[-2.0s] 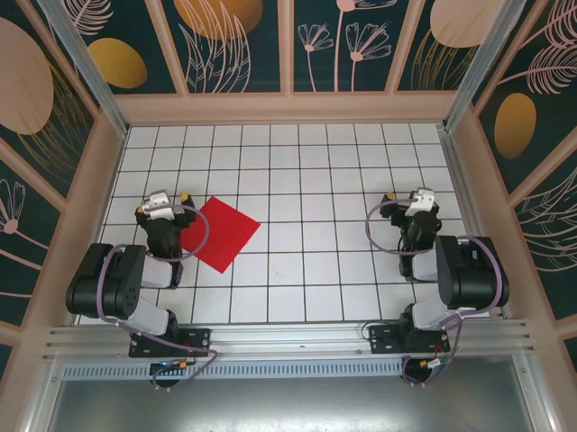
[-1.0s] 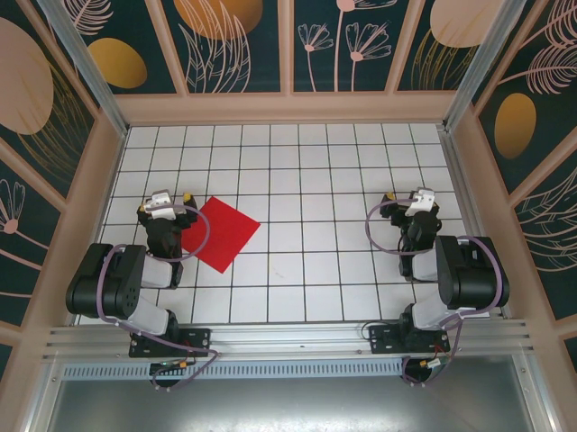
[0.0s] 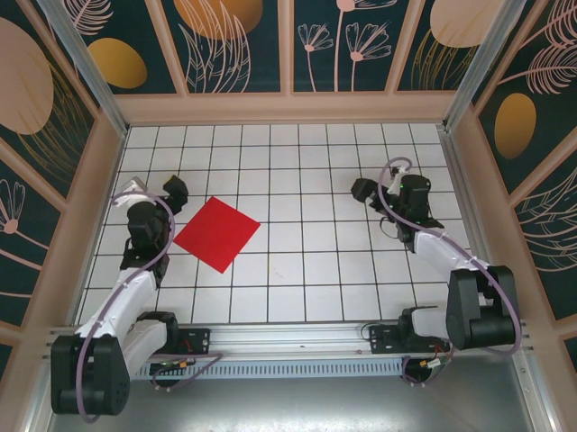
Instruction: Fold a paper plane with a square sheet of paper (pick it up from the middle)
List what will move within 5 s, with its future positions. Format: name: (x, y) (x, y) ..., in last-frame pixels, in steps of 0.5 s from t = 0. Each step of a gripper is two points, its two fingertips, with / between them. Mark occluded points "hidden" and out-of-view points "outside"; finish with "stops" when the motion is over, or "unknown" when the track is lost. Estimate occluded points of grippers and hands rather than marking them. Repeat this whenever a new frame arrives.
red paper sheet: (217, 233) (217, 233) (217, 233) (221, 232) (242, 228) (259, 225) (259, 225) (269, 226) (300, 229) (301, 230) (303, 234)
robot's left gripper: (147, 195)/(172, 178) (209, 215)/(232, 205) (207, 234)/(231, 223) (219, 255)/(246, 246) (251, 248)/(276, 238) (258, 227)/(281, 214) (195, 227)/(219, 208) (190, 231)/(216, 213) (200, 230)/(226, 216) stops
robot's right gripper: (356, 184)/(378, 194) (319, 205)/(342, 213) (293, 215)/(317, 220) (290, 221)/(315, 226) (302, 225)/(328, 232) (304, 222)/(326, 231) (251, 221)/(267, 225) (258, 240)/(274, 242) (296, 242)/(311, 241) (273, 224)/(288, 224) (274, 235)/(288, 233)

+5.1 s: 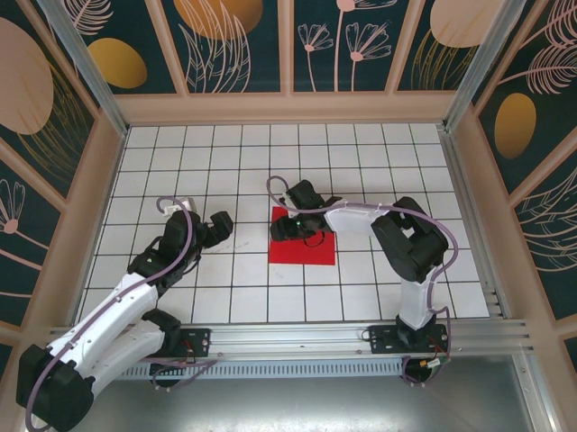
red paper sheet: (303, 235) (304, 236) (304, 236) (304, 236) (304, 236) (305, 236) (304, 236) (304, 234) (286, 216) (283, 219) (286, 226)
robot's left gripper: (197, 230)/(225, 218) (197, 224)/(225, 212) (199, 217)/(229, 206) (204, 209)/(232, 195) (209, 211)/(237, 199) (215, 212)/(243, 204) (214, 212)/(243, 204) (214, 212)/(243, 205) (213, 214)/(242, 206) (214, 213)/(243, 204) (228, 216)/(255, 209)
robot's right gripper: (275, 236)/(288, 234) (281, 226)/(299, 227) (287, 224)/(305, 227) (287, 227)/(304, 227) (290, 226)/(312, 227) (293, 232)/(320, 235) (295, 234)/(318, 235) (299, 231)/(309, 232) (287, 216)/(291, 217) (286, 217)/(290, 220) (294, 220)/(306, 227)

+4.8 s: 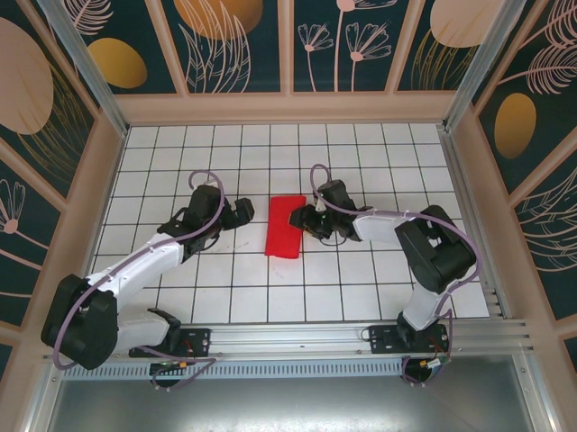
red paper sheet: (285, 227) (288, 226) (292, 226) (295, 226) stops
robot's left gripper: (219, 215)/(247, 207) (255, 220)/(273, 214) (276, 221)/(285, 217) (286, 220)/(287, 220) (293, 220)/(293, 219) (291, 221)/(293, 219) (268, 209)/(281, 204) (259, 206)/(273, 201) (259, 208)/(273, 203) (262, 210)/(276, 205) (264, 211)/(277, 206)
robot's right gripper: (291, 222)/(301, 227) (297, 222)/(309, 229) (302, 221)/(314, 229) (304, 221)/(316, 231) (304, 221)/(317, 232) (305, 224)/(317, 233) (304, 225)/(316, 233) stops

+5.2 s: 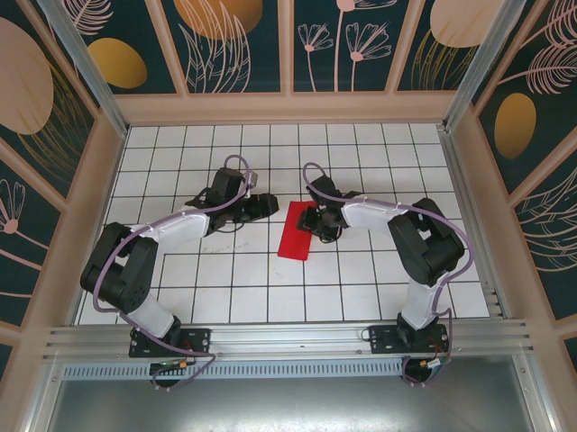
robot's left gripper: (264, 210)/(277, 206) (263, 210)/(276, 205) (263, 210)/(276, 205) (263, 210)/(276, 205) (263, 210)/(276, 205) (263, 210)/(276, 206) (274, 213)/(277, 212) (291, 219)/(291, 219) (289, 226)/(289, 226) stops
robot's right gripper: (302, 229)/(316, 234) (303, 230)/(316, 234) (302, 229)/(316, 234) (302, 230)/(316, 234) (303, 229)/(316, 234) (302, 230)/(316, 235) (302, 230)/(316, 235) (302, 230)/(316, 235) (302, 230)/(316, 235) (302, 220)/(316, 226) (300, 222)/(300, 222)

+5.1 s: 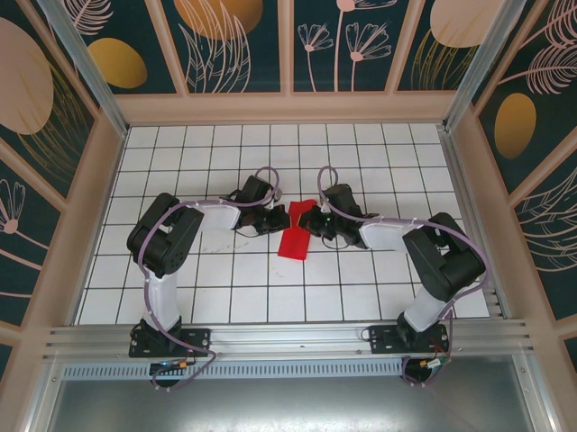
robot's right gripper: (299, 223)/(300, 223) (307, 236)/(308, 236) (308, 236)/(308, 236) (306, 243)/(306, 244) (301, 243)/(301, 243) (304, 252)/(304, 252) (301, 256)/(302, 256) (311, 219)/(311, 219) (309, 224)/(309, 225) (308, 220)/(308, 220) (310, 218)/(310, 218)

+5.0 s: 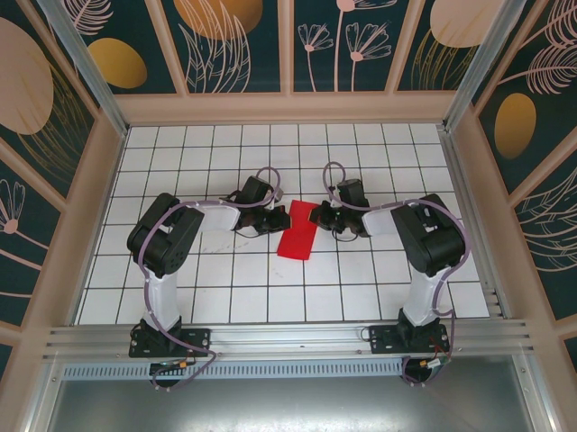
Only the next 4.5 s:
robot's right gripper: (310, 218)/(310, 218) (313, 206)/(313, 206) (313, 210)/(313, 210) (315, 207)/(316, 207) (317, 201)/(317, 201) (317, 206)/(317, 207) (304, 215)/(305, 215) (305, 256)/(305, 256) (312, 241)/(313, 241) (319, 206)/(319, 206)

